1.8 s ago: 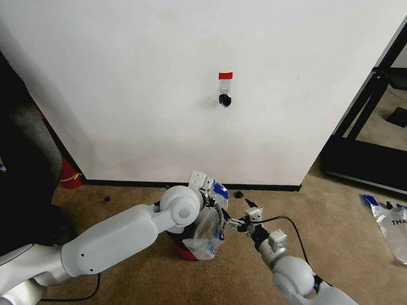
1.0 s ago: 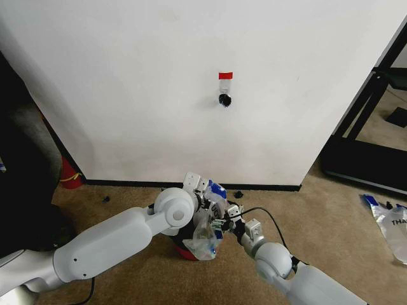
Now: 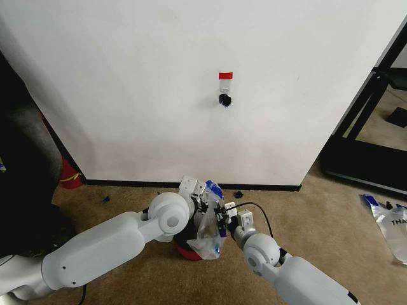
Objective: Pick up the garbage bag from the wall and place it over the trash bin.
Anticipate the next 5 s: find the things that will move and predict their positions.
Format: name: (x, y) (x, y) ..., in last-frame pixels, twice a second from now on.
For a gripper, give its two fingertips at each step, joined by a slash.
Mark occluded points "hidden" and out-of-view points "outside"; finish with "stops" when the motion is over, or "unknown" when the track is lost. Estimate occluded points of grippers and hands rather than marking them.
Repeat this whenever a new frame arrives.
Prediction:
red trash bin with black rim: (194, 227) (197, 226) (205, 224) (205, 225) (205, 226) (205, 226) (205, 227) (205, 227) (204, 230) (205, 231) (208, 225)
robot's left gripper: (203, 201)/(203, 201) (199, 200)/(199, 200) (177, 201)/(177, 201) (182, 197)/(186, 199) (187, 183)/(203, 193) (214, 172)/(231, 186) (203, 181)/(215, 190) (204, 187)/(208, 190) (206, 187)/(206, 187) (198, 186)/(198, 186) (186, 193)/(186, 193)
robot's right gripper: (219, 208)/(215, 210) (219, 208)/(218, 208) (229, 208)/(228, 208) (229, 209)/(229, 209) (229, 209)/(228, 209) (230, 210)/(229, 210) (229, 209)/(229, 209) (229, 209)/(229, 209) (229, 210)/(229, 210) (228, 211)/(228, 211) (232, 206)/(232, 206)

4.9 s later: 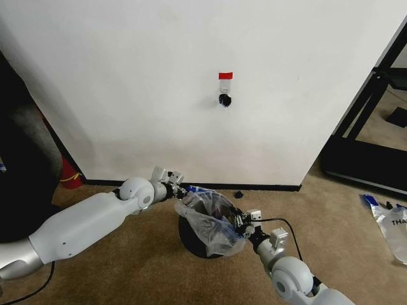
red trash bin with black rim: (207, 226) (208, 224) (209, 222) (211, 223) (212, 223) (213, 223) (213, 223) (214, 223) (216, 221) stops
robot's left gripper: (187, 191)/(187, 191) (184, 197)/(184, 197) (176, 187)/(185, 191) (154, 171)/(173, 179) (202, 204)/(220, 222) (215, 211)/(228, 228) (214, 219)/(219, 226) (212, 225)/(213, 225) (203, 241)/(203, 241) (203, 243)/(203, 243) (197, 199)/(206, 207)
robot's right gripper: (232, 207)/(231, 207) (235, 209)/(234, 209) (235, 209)/(235, 209) (237, 210)/(237, 210) (239, 211)/(239, 211) (239, 211)/(239, 211) (239, 211)/(238, 211) (239, 210)/(239, 210) (242, 209)/(241, 208) (244, 208)/(244, 208) (246, 208)/(245, 208)

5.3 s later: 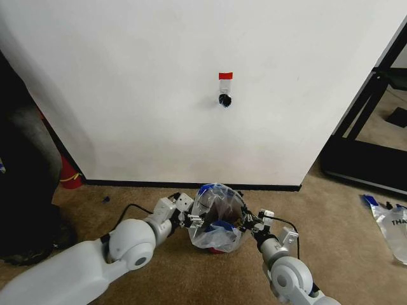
clear plastic bag with blue handles: (218, 219) (218, 218) (218, 217) (216, 215) (215, 213) (211, 211) (214, 209) (216, 211) (215, 213) (214, 215) (214, 216)
robot's left gripper: (188, 199)/(204, 211) (187, 200)/(206, 214) (188, 203)/(199, 211) (192, 207)/(193, 208) (186, 198)/(186, 198) (175, 197)/(176, 197) (176, 209)/(176, 209) (179, 211)/(179, 212) (167, 189)/(178, 195) (200, 193)/(220, 208) (205, 193)/(223, 206)
robot's right gripper: (243, 208)/(243, 208) (243, 208)/(243, 208) (243, 207)/(243, 207) (243, 207)/(243, 207) (243, 208)/(242, 208) (241, 204)/(241, 204) (244, 199)/(244, 199) (247, 202)/(247, 202) (245, 204)/(245, 204) stops

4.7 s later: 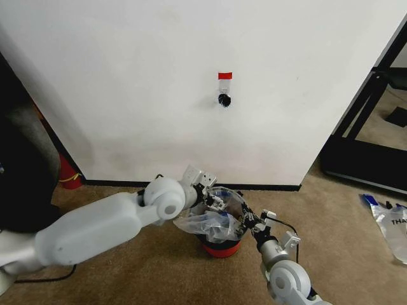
robot's left gripper: (205, 188)/(224, 201) (207, 198)/(223, 207) (203, 209)/(213, 215) (201, 209)/(220, 218) (204, 221)/(216, 227) (209, 220)/(210, 220) (208, 220)/(208, 220) (205, 228)/(206, 228) (208, 223)/(208, 223) (215, 241)/(215, 241) (209, 252)/(209, 252)

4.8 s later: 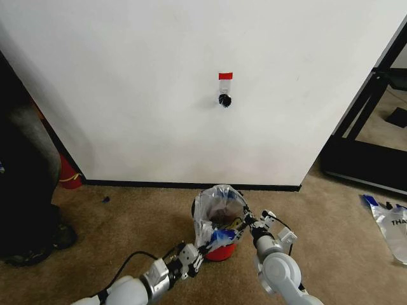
clear plastic bag with blue handles: (219, 217) (219, 218) (218, 220) (217, 221) (213, 220) (213, 220) (212, 219) (212, 218) (211, 217) (211, 214) (210, 212)
red trash bin with black rim: (220, 223) (220, 222) (219, 222) (218, 221) (214, 220) (214, 220) (214, 220) (214, 219) (213, 218) (213, 215) (212, 212)
robot's left gripper: (210, 245)/(211, 245) (207, 246)/(207, 247) (190, 234)/(198, 247) (171, 204)/(192, 219) (175, 201)/(196, 205) (176, 212)/(192, 213) (186, 216)/(191, 216) (186, 212)/(186, 212) (179, 205)/(179, 205) (175, 214)/(175, 214) (177, 220)/(177, 220)
robot's right gripper: (245, 208)/(245, 208) (244, 206)/(244, 205) (245, 205)/(245, 205) (246, 205)/(246, 205) (239, 203)/(239, 203) (239, 203)/(239, 203) (240, 203)/(240, 203) (239, 203)/(239, 203) (238, 204)/(238, 203) (235, 202)/(235, 202) (239, 196)/(239, 196)

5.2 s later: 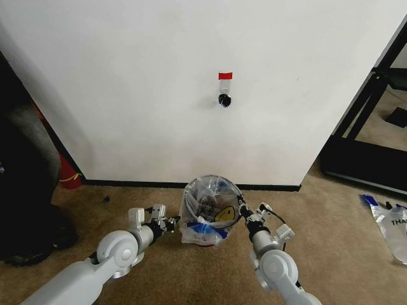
red trash bin with black rim: (212, 211) (215, 212) (217, 214) (216, 215) (215, 215) (215, 215) (216, 214) (215, 214) (216, 215) stops
robot's left gripper: (179, 218)/(179, 218) (166, 195)/(178, 198) (186, 208)/(204, 229) (194, 217)/(204, 231) (190, 221)/(203, 239) (194, 227)/(201, 236) (197, 231)/(197, 231) (203, 238)/(203, 239) (200, 241)/(201, 244) (196, 223)/(208, 240) (199, 221)/(217, 246)

